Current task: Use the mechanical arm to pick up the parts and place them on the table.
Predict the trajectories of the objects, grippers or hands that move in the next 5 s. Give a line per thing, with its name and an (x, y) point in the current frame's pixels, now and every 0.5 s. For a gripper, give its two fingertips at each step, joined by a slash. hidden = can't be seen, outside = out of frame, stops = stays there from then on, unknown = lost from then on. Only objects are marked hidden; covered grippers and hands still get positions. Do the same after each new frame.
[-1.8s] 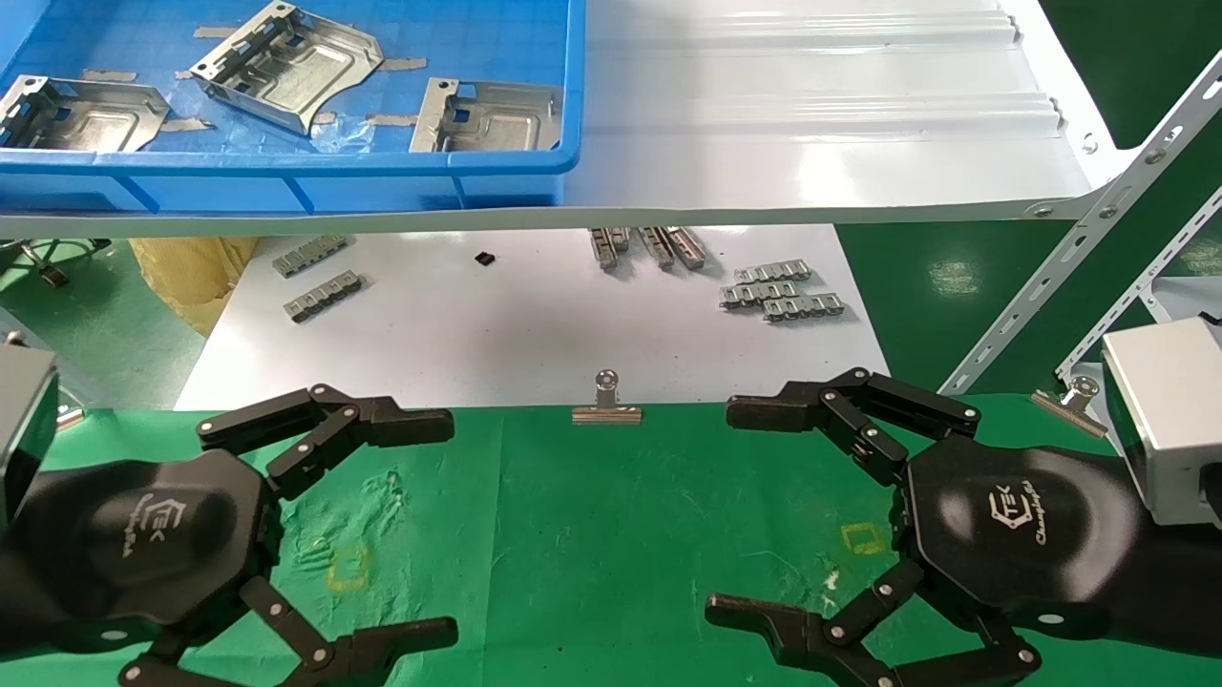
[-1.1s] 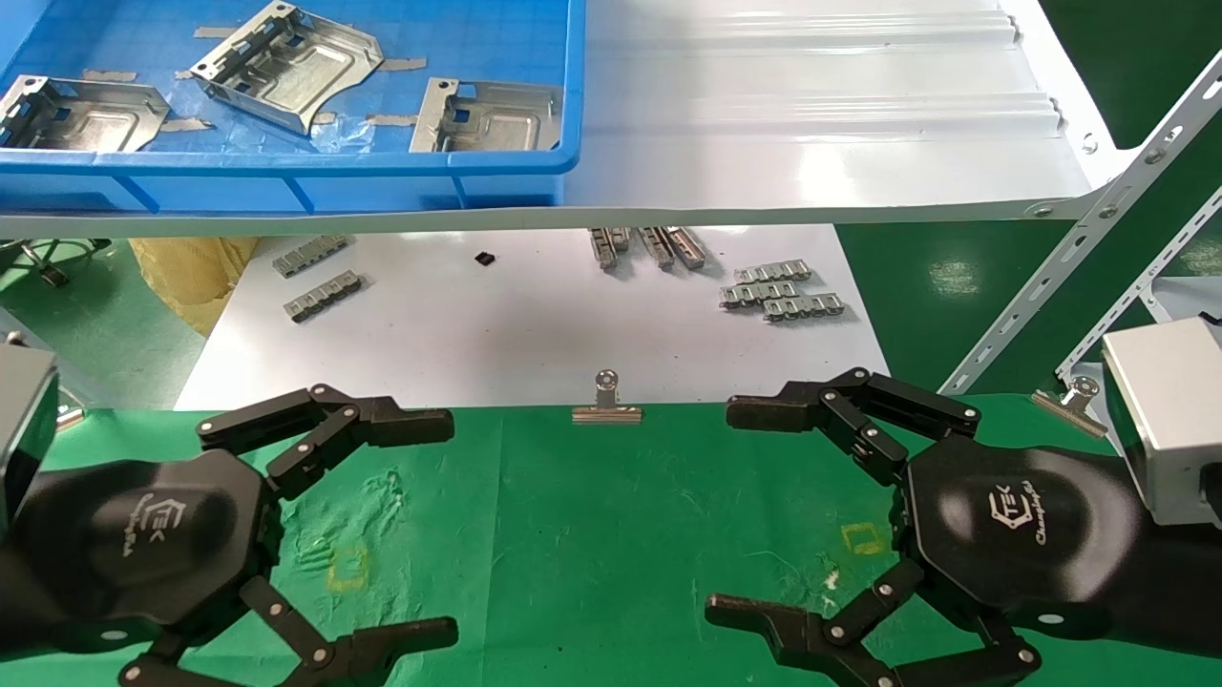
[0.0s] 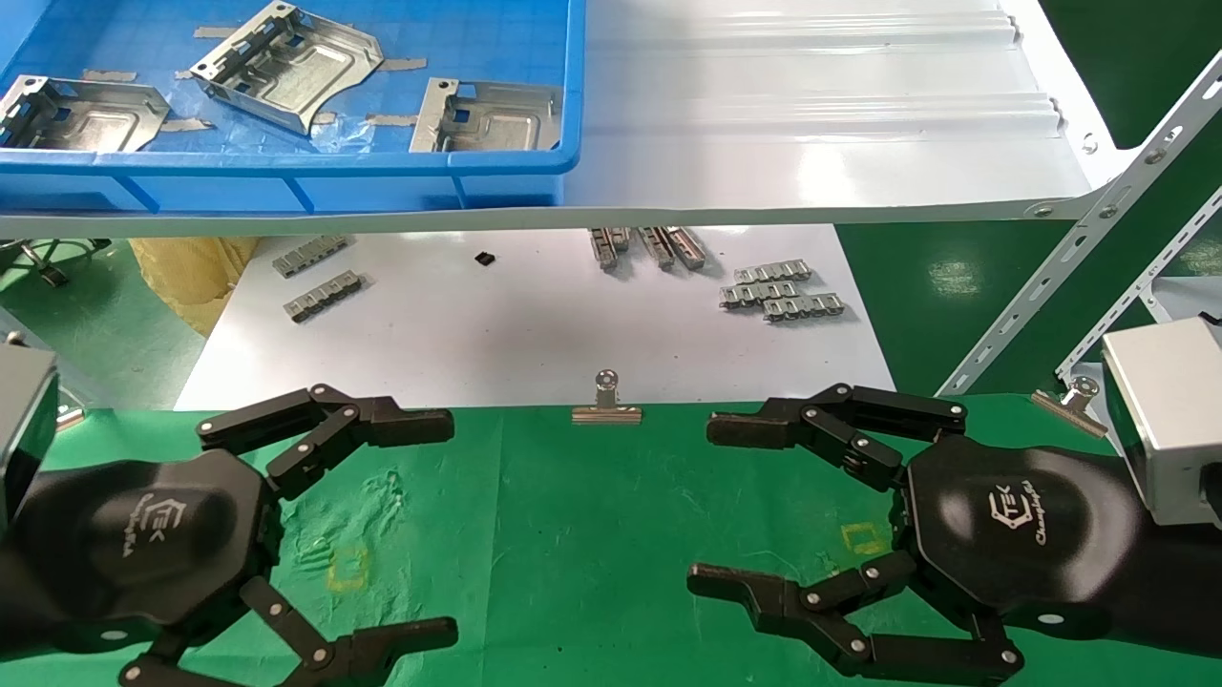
robot's left gripper: (458, 593)/(452, 427) (458, 593)/(452, 427) (458, 593)/(452, 427) (458, 593)/(452, 427) (458, 593)/(452, 427) (458, 594)/(452, 427) (476, 478)/(458, 334) (436, 35)/outside (324, 7)/outside (310, 25)/outside (289, 20)/(255, 2)
robot's right gripper: (771, 558)/(773, 443) (777, 567)/(778, 437) (787, 581)/(787, 429) (785, 579)/(785, 430) (771, 557)/(772, 443) (757, 521)/(758, 470) (754, 500)/(755, 488) (754, 499)/(755, 489) (757, 519)/(758, 471) (770, 555)/(772, 445) (785, 578)/(785, 430)

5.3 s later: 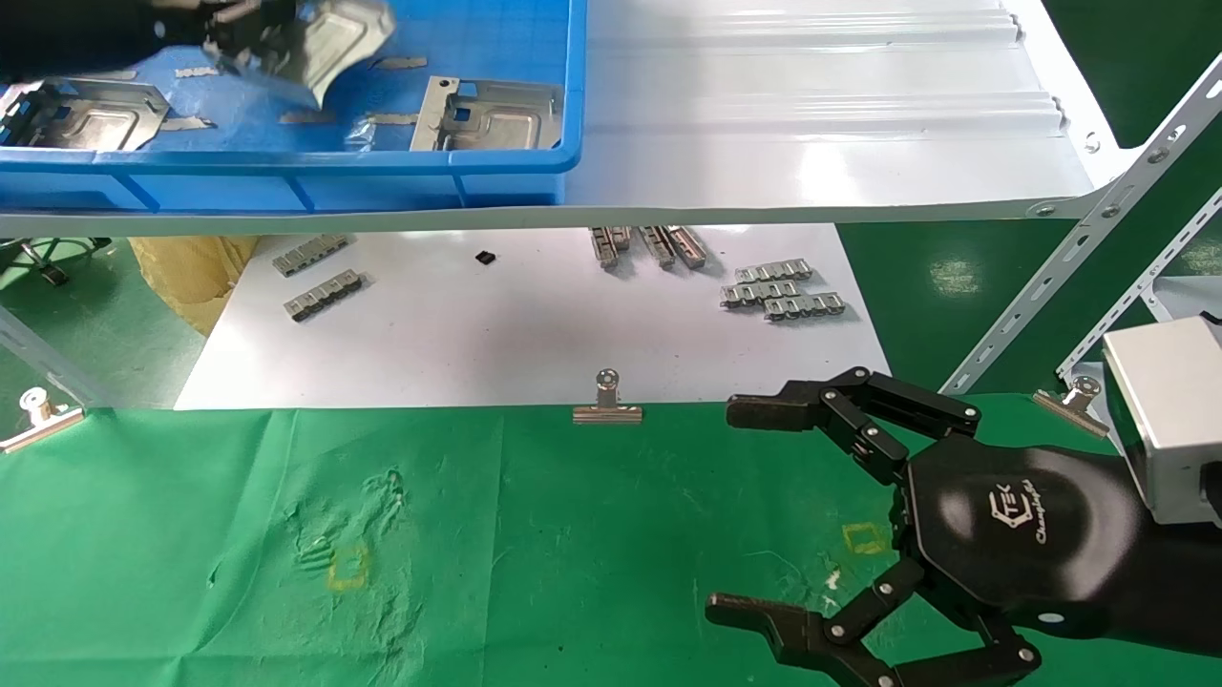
stamped metal bracket: (302, 38) (483, 124) (435, 377) (381, 510) (370, 535) (366, 549) (362, 562) stops
robot's left gripper: outside (491, 40)/(485, 26) (488, 313)/(488, 299) (415, 462)/(416, 450) (411, 482)/(413, 469) (395, 501)/(398, 481) (414, 453)/(410, 407) (413, 461)/(403, 386) (430, 449)/(413, 362) (444, 445)/(423, 350) (452, 475)/(432, 361)

